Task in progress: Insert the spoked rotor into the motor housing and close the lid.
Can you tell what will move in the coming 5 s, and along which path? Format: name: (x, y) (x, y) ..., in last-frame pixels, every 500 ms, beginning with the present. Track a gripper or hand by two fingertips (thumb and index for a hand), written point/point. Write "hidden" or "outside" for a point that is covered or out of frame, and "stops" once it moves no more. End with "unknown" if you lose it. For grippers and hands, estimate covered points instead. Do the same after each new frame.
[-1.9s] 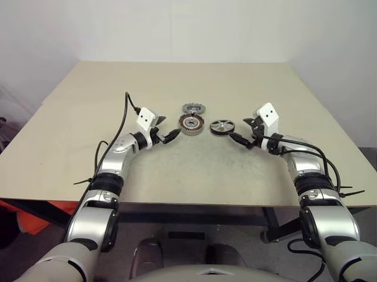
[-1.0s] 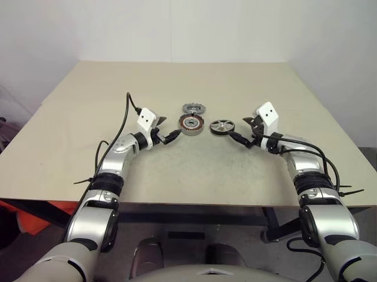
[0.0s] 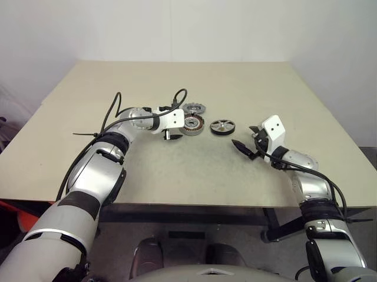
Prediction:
motor housing with copper coils: (191, 125) (194, 125) (196, 125) (197, 125) (197, 125) (198, 126) (199, 126) (196, 121) (195, 122) (207, 136) (211, 151)
grey metal lid: (194, 109) (196, 109) (199, 109) (199, 109) (200, 109) (200, 110) (202, 110) (183, 102) (183, 109) (197, 120) (207, 132)
spoked rotor: (222, 127) (225, 128) (227, 128) (228, 128) (228, 128) (229, 129) stops
small metal washer: (254, 136) (257, 137) (259, 137) (260, 137) (260, 137) (261, 138) stops
white handheld controller: hidden hidden hidden hidden hidden (6, 163) (14, 167) (12, 169) hidden hidden hidden
left gripper: (183, 136)/(178, 112) (184, 138)/(184, 114) (187, 136)/(189, 117) (190, 138)/(192, 119) (192, 140)/(193, 119) (191, 136)/(193, 120) (192, 130)/(194, 122) (191, 127)/(193, 121) (192, 128)/(194, 123) (202, 139)/(204, 134) (202, 154)/(205, 149)
right gripper: (232, 139)/(249, 127) (237, 142)/(257, 130) (242, 146)/(264, 135) (245, 147)/(268, 137) (248, 147)/(273, 137) (249, 147)/(274, 139) (252, 150)/(278, 143) (254, 150)/(280, 143) (254, 148)/(280, 141) (253, 146)/(278, 138) (253, 145)/(278, 137)
human hand on the left: outside outside outside (0, 176)/(2, 174) (0, 172)/(5, 172) (6, 161)/(23, 163) (24, 164)/(40, 165) (22, 167)/(37, 169) (4, 173)/(8, 172) outside outside

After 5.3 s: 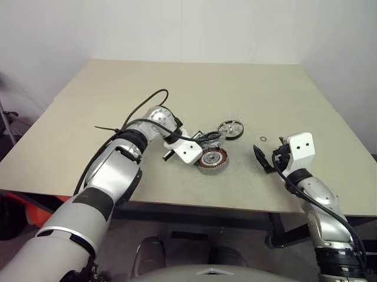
motor housing with copper coils: (212, 160) (207, 161) (206, 164) (205, 167) (201, 166) stops
small metal washer: (263, 139) (263, 139) (263, 139) (263, 139) (257, 137) (254, 136) hidden hidden hidden hidden hidden
left gripper: (201, 163)/(204, 159) (195, 159)/(198, 154) (193, 155)/(196, 149) (194, 147)/(197, 141) (193, 144)/(192, 139) (191, 142)/(187, 137) (186, 141)/(182, 136) stops
right gripper: (253, 145)/(279, 137) (252, 143)/(277, 136) (251, 142)/(276, 135) (251, 142)/(276, 135) (246, 136)/(266, 131) (244, 133)/(259, 130) (246, 132)/(256, 132) (253, 134)/(261, 133) (242, 135)/(246, 133) (209, 144)/(213, 141) (193, 164)/(197, 160)

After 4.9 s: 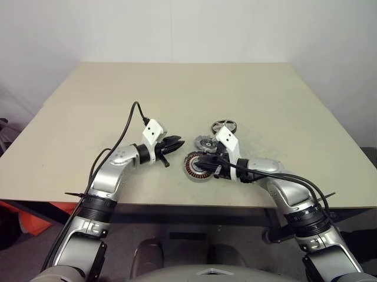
left gripper: (185, 142)/(181, 137) (183, 142)/(180, 138) (182, 143)/(178, 139) (181, 143)/(177, 139) (181, 143)/(177, 139) (179, 143)/(176, 139) (178, 143)/(175, 139) (177, 143)/(174, 139) (176, 143)/(172, 139) stops
right gripper: (195, 164)/(199, 160) (192, 165)/(196, 160) (191, 166)/(195, 159) (188, 162)/(198, 151) (188, 155)/(198, 148) (193, 157)/(199, 152) (196, 159)/(199, 156) (195, 161)/(198, 158) (196, 154)/(199, 151) (198, 155)/(201, 152) (220, 123)/(223, 121)

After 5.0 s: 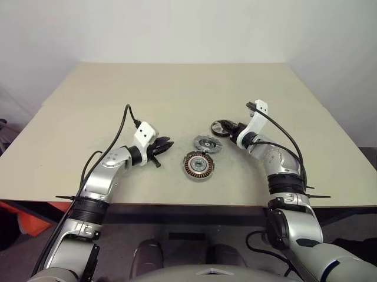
spoked rotor: (223, 128) (226, 130) (225, 130) (226, 130) (226, 130) (224, 130) (222, 128) (224, 121) (219, 126) (200, 155) (199, 162)
left gripper: (174, 142)/(171, 138) (172, 142)/(168, 138) (173, 143)/(169, 139) (172, 143)/(169, 140) (172, 144)/(168, 141) (171, 145)/(168, 141) (170, 145)/(166, 141) (170, 145)/(166, 141) (171, 147)/(167, 143) (173, 150)/(170, 146) (171, 151)/(168, 147)
right gripper: (220, 123)/(223, 121) (230, 112)/(233, 109) (232, 122)/(236, 120) (232, 123)/(236, 121) (236, 124)/(239, 121) (233, 129)/(236, 126) (226, 129)/(229, 126) (227, 125)/(230, 123) (224, 130)/(226, 127) (206, 157)/(209, 155) (204, 162)/(207, 160)

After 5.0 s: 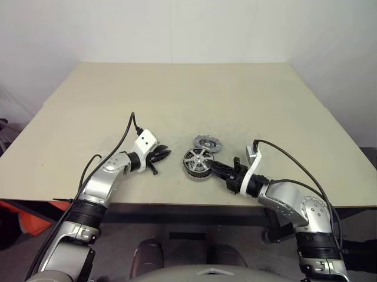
right gripper: (204, 162)/(207, 160) (211, 162)/(212, 159) (218, 162)/(217, 157) (219, 155)/(219, 152) (205, 153)/(209, 150) (199, 148)/(203, 142) (199, 158)/(204, 150) (196, 159)/(201, 149) (195, 154)/(200, 145) (195, 156)/(201, 147) (195, 163)/(200, 155)

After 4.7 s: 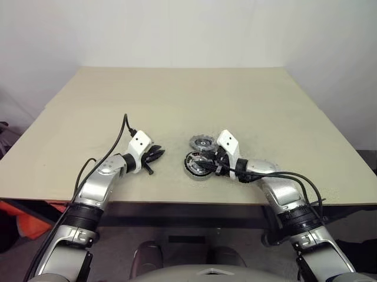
motor housing with copper coils: (199, 166) (199, 167) (199, 167) (199, 167) (200, 166) (202, 162) (221, 153) (259, 143) hidden hidden hidden
grey metal lid: (203, 143) (203, 143) (202, 144) (202, 144) (203, 143) (204, 140) (204, 137) hidden (267, 121) stops
spoked rotor: (199, 163) (199, 164) (199, 164) (199, 164) (200, 164) (202, 160) (204, 155) hidden hidden hidden hidden
right gripper: (195, 163)/(201, 153) (195, 164)/(199, 157) (200, 157)/(203, 151) (219, 157)/(217, 147) (228, 163)/(221, 153) (223, 165)/(216, 159) (217, 164)/(210, 157) (212, 158)/(206, 149) (192, 137)/(195, 125) (197, 127)/(205, 119) (199, 129)/(207, 122)
human hand on the right: outside outside outside outside outside (220, 146)/(190, 147) (233, 143)/(207, 144) (274, 137)/(248, 133) (296, 147)/(259, 137) (273, 154)/(243, 153) (272, 156)/(244, 155)

